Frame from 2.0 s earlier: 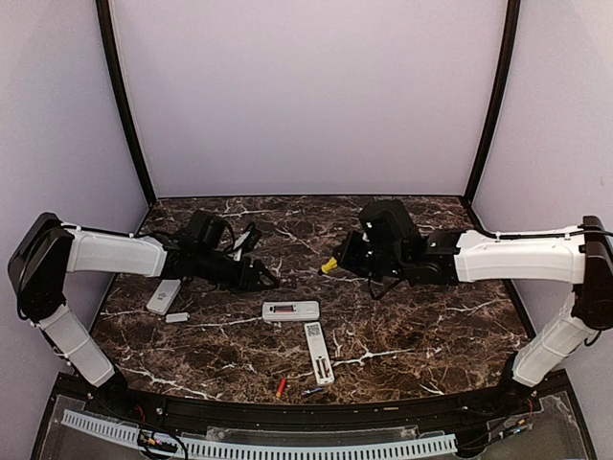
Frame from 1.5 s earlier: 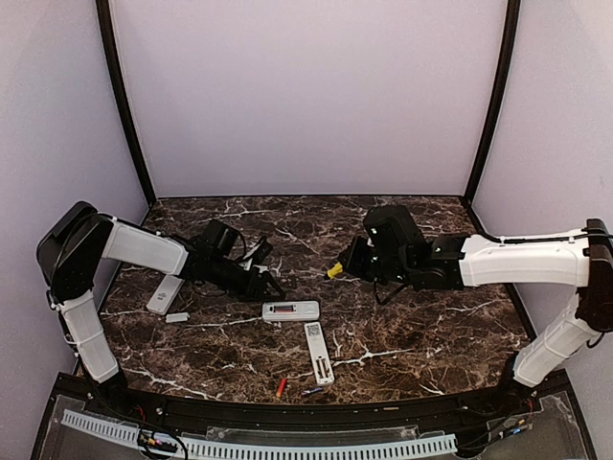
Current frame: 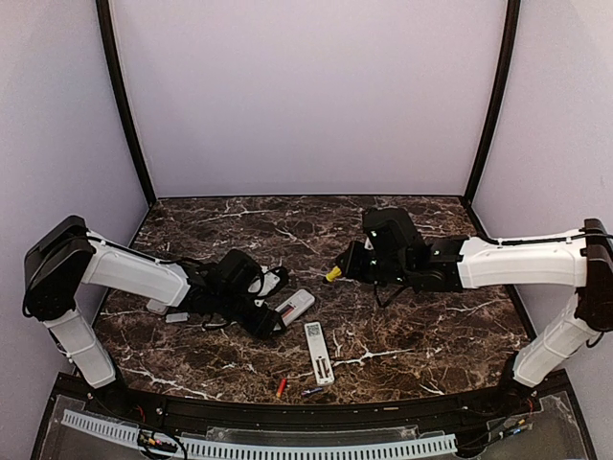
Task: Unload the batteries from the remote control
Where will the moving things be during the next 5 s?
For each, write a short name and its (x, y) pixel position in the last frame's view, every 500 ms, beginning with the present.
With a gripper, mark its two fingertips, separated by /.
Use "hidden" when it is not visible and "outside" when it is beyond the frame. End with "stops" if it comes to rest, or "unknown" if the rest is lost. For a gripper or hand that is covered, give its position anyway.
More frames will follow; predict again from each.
yellow screwdriver: (332, 274) (320, 278) (315, 284) (311, 286) (308, 286) (308, 287) (309, 288) (312, 286) (315, 285) (312, 286) (303, 292)
robot's right gripper: (338, 260)/(343, 262) (323, 264)/(328, 265) (320, 269)/(325, 268) (311, 273)/(316, 272) (310, 273)/(315, 272) (310, 275)/(314, 274) (308, 276)/(313, 275) (312, 275)/(316, 275) (316, 275)/(320, 275) (316, 273)/(319, 274) (307, 281)/(310, 283)

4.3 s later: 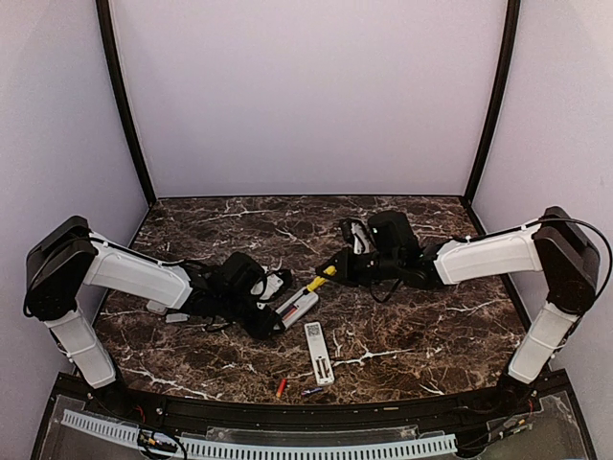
robot's right gripper: (316, 273)/(320, 274) (302, 282)/(305, 284) (324, 278)/(328, 279) (325, 283)/(329, 283) (319, 274)/(324, 274) (316, 275)/(321, 274) (310, 276)/(315, 274) (310, 276)/(315, 274) (311, 278)/(316, 276) (311, 280)/(316, 278) (325, 275)/(328, 276)

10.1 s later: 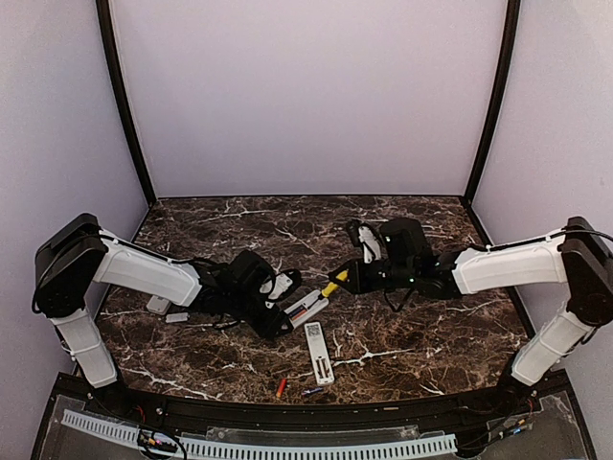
blue battery: (297, 310) (297, 310) (297, 310) (297, 310) (297, 310) (296, 310) (294, 310) (295, 320) (297, 336) (299, 348) (299, 348)
robot's left gripper: (280, 319)/(291, 331) (280, 319)/(291, 331) (280, 319)/(291, 331) (280, 319)/(291, 331) (279, 320)/(291, 331) (279, 320)/(291, 331) (280, 320)/(291, 331) (282, 319)/(293, 331) (274, 324)/(291, 341) (272, 311)/(286, 317) (280, 309)/(290, 312)
robot's right gripper: (331, 277)/(335, 276) (326, 273)/(330, 272) (323, 274)/(327, 273) (322, 278)/(326, 276) (324, 274)/(327, 274) (326, 275)/(330, 276) (322, 274)/(325, 275) (318, 282)/(321, 283) (346, 267)/(350, 268) (335, 283)/(339, 283) (324, 285)/(329, 285)

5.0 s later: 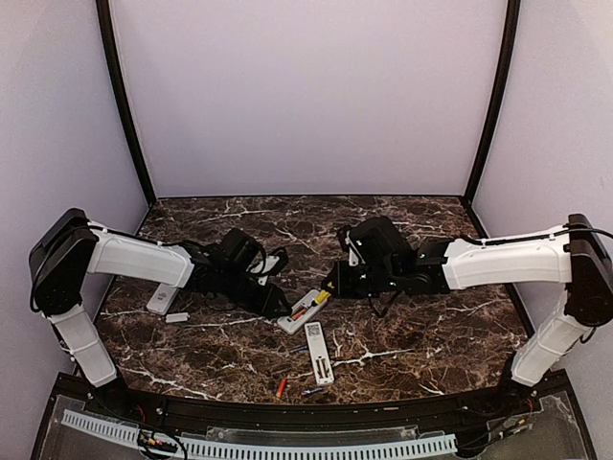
white remote control: (302, 311) (302, 311) (303, 311) (305, 310) (305, 311) (300, 312) (281, 302) (276, 304) (279, 311) stops
yellow screwdriver: (321, 297) (316, 296) (317, 297) (319, 298) (324, 296) (334, 282) (348, 282) (357, 285) (359, 287) (355, 290) (353, 292)
robot's left gripper: (280, 309)/(290, 312) (282, 311)/(293, 314) (284, 310)/(299, 315) (288, 315)/(304, 325) (291, 315)/(302, 323) (282, 312)/(294, 322) (262, 305)/(275, 316) (263, 306)/(274, 319) (263, 319)/(290, 336) (251, 330)/(279, 338) (257, 324)/(279, 335)
robot's right gripper: (324, 285)/(329, 285) (319, 284)/(324, 284) (319, 283)/(324, 284) (324, 284)/(329, 285) (329, 287)/(334, 289) (342, 270)/(346, 272) (350, 277)/(354, 279) (365, 272)/(370, 274) (367, 274)/(371, 276) (362, 276)/(367, 278) (358, 279)/(363, 281)

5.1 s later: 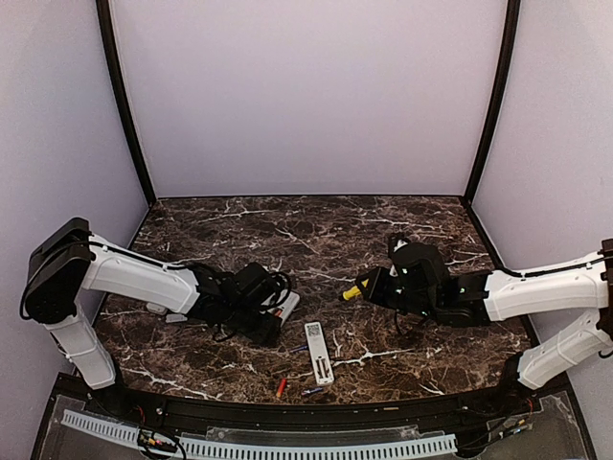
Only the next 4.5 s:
white remote control: (280, 312) (280, 312) (300, 272) (315, 325) (321, 338) (324, 345) (324, 348) (324, 351) (317, 350) (307, 342)
yellow screwdriver: (352, 292) (357, 281) (366, 249) (348, 270) (342, 287) (336, 302) (336, 310) (334, 314) (330, 314) (323, 309)
robot's left gripper: (258, 323)/(279, 334) (258, 318)/(275, 328) (274, 278)/(285, 295) (288, 321)/(293, 341) (295, 335)/(298, 355) (298, 341)/(299, 362) (298, 342)/(299, 362) (298, 343)/(299, 364) (292, 344)/(295, 364) (281, 332)/(286, 352)
robot's right gripper: (358, 279)/(363, 281) (364, 267)/(369, 269) (378, 228)/(382, 230) (353, 251)/(355, 251) (344, 276)/(346, 275) (335, 287)/(337, 286) (332, 297)/(334, 296) (332, 302)/(334, 302) (326, 307)/(328, 307) (317, 300)/(319, 301)

